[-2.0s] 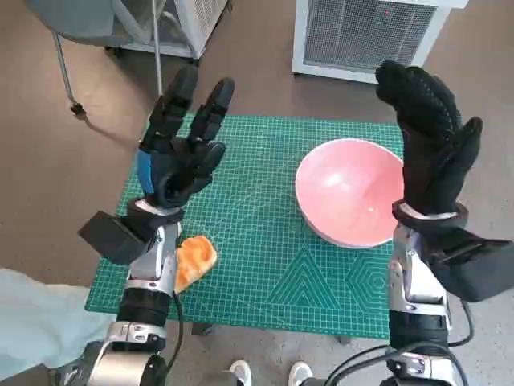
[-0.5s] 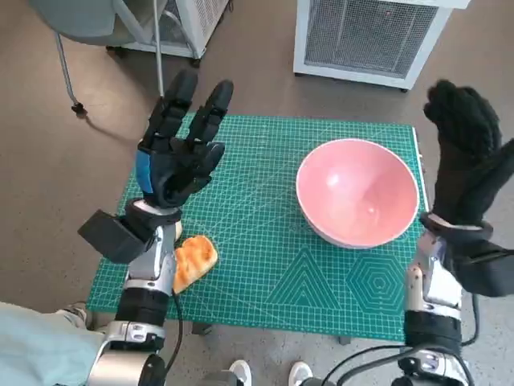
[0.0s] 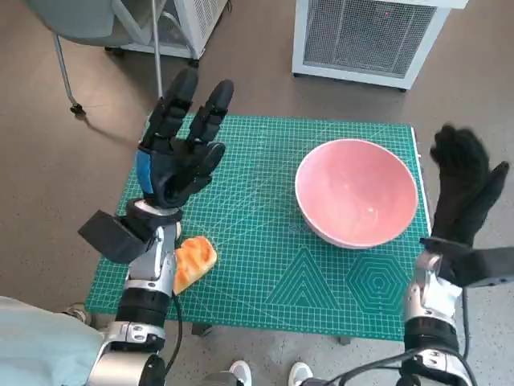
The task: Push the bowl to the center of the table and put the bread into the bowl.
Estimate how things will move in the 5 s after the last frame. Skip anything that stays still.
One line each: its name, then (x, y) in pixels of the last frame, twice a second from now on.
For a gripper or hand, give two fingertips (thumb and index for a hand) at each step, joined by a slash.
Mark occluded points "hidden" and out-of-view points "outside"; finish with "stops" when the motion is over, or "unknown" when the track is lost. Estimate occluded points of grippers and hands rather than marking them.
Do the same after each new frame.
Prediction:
pink bowl: (357, 194) (354, 193) (332, 193) (311, 196) (296, 205) (279, 223) (279, 215) (279, 208) stops
left gripper: (222, 146)/(191, 71) (221, 144)/(190, 68) (218, 145)/(188, 68) (213, 147)/(182, 73) (209, 147)/(176, 74) (205, 147)/(172, 76) (199, 149)/(167, 77) (189, 158)/(161, 86) (162, 197)/(153, 129) (148, 250)/(158, 185) (159, 281)/(172, 217)
hand on the right: (505, 164)/(447, 127) (471, 170)/(422, 150) (438, 162)/(391, 151) (411, 154)/(365, 147) (395, 146)/(349, 142) (393, 142)/(343, 135) (424, 131)/(362, 104) (449, 131)/(374, 83) (451, 166)/(360, 102) (447, 170)/(356, 106) (444, 170)/(354, 108)

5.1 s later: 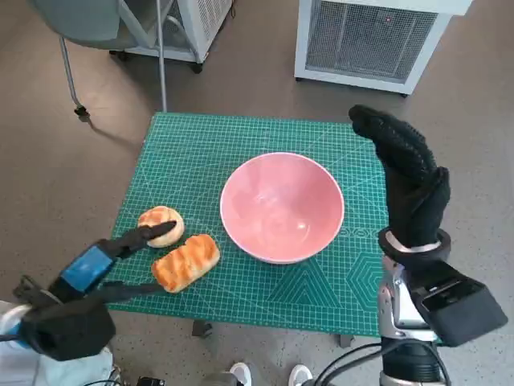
oblong ridged bread: (184, 265) (184, 264) (185, 263) (189, 259) (189, 257) (185, 254) (201, 214) (233, 150) (289, 153) (294, 183) (264, 208)
left gripper: (161, 287)/(175, 224) (183, 291)/(195, 230) (196, 286)/(202, 228) (203, 280)/(208, 224) (201, 277)/(211, 234) (197, 277)/(208, 243) (212, 244)/(221, 213) (243, 191)/(246, 161) (296, 191)/(313, 164) (305, 209)/(331, 173) (282, 221)/(319, 162)
hand on the right: (443, 170)/(354, 109) (448, 169)/(354, 107) (451, 172)/(357, 109) (454, 173)/(361, 111) (454, 173)/(362, 110) (453, 172)/(362, 109) (454, 173)/(363, 109) (457, 175)/(365, 109) (464, 174)/(370, 108) (470, 179)/(374, 111) (471, 181)/(376, 112)

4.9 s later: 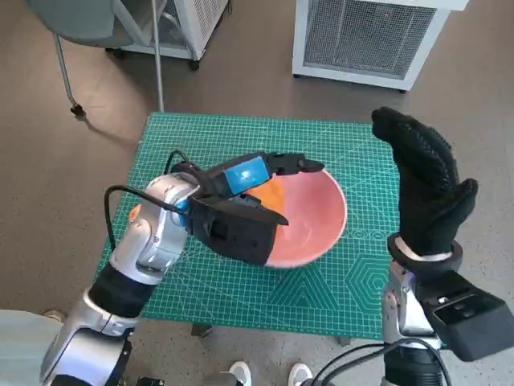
oblong ridged bread: (263, 206) (268, 215) stops
round bread bun: (155, 219) hidden (155, 219) (155, 219) (155, 219) (155, 219) (155, 219) (156, 210) (157, 187) (158, 164) (195, 153)
left gripper: (287, 223)/(323, 166) (265, 216)/(305, 145) (173, 203)/(210, 125) (119, 214)/(157, 142) (124, 233)/(161, 166) (130, 237)/(169, 175) (141, 240)/(175, 188) (149, 233)/(177, 189) (151, 212)/(182, 170) (154, 191)/(187, 151) (183, 178)/(226, 142)
hand on the right: (472, 182)/(377, 112) (466, 180)/(372, 112) (466, 181)/(370, 111) (459, 179)/(364, 113) (455, 174)/(360, 109) (462, 173)/(364, 107) (466, 175)/(367, 108) (469, 176)/(369, 109) (471, 177)/(371, 109) stops

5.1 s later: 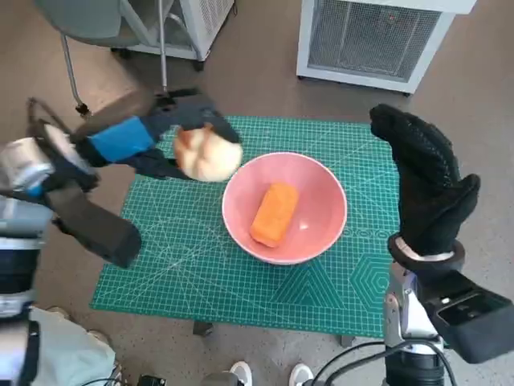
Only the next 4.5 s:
round bread bun: (207, 152) (277, 183) (303, 196) (305, 205) (306, 214) (308, 219) stops
left gripper: (193, 177)/(238, 141) (259, 200)/(309, 179) (289, 216)/(336, 191) (280, 212)/(324, 167) (271, 208)/(312, 143) (249, 199)/(278, 116) (209, 182)/(213, 83) (169, 166)/(148, 51) (169, 158)/(146, 45) (178, 154)/(157, 45)
hand on the right: (475, 177)/(375, 109) (476, 176)/(376, 108) (479, 178)/(377, 109) (479, 178)/(379, 109) (479, 178)/(380, 109) (484, 171)/(383, 103) (495, 156)/(388, 86) (506, 140)/(393, 69) (506, 133)/(392, 62) (504, 129)/(390, 58)

